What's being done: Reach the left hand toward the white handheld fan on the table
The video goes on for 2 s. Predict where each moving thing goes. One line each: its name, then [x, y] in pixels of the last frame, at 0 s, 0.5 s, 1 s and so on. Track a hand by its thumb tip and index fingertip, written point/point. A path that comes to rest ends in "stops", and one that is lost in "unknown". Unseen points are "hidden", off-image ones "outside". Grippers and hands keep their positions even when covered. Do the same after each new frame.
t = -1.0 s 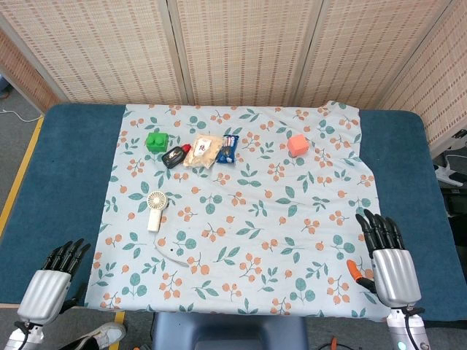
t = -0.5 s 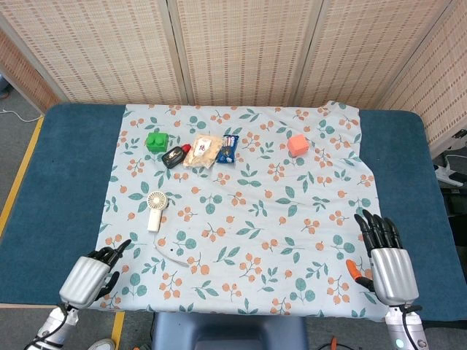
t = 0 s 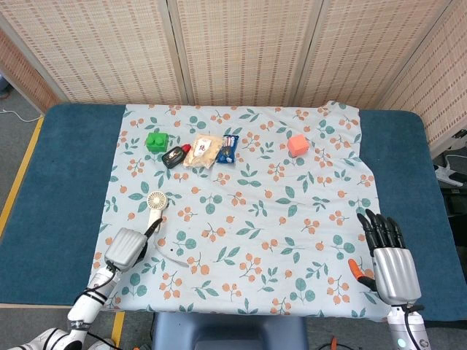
left robot hand: [146, 245]/[161, 219] [143, 237]/[156, 211] stops

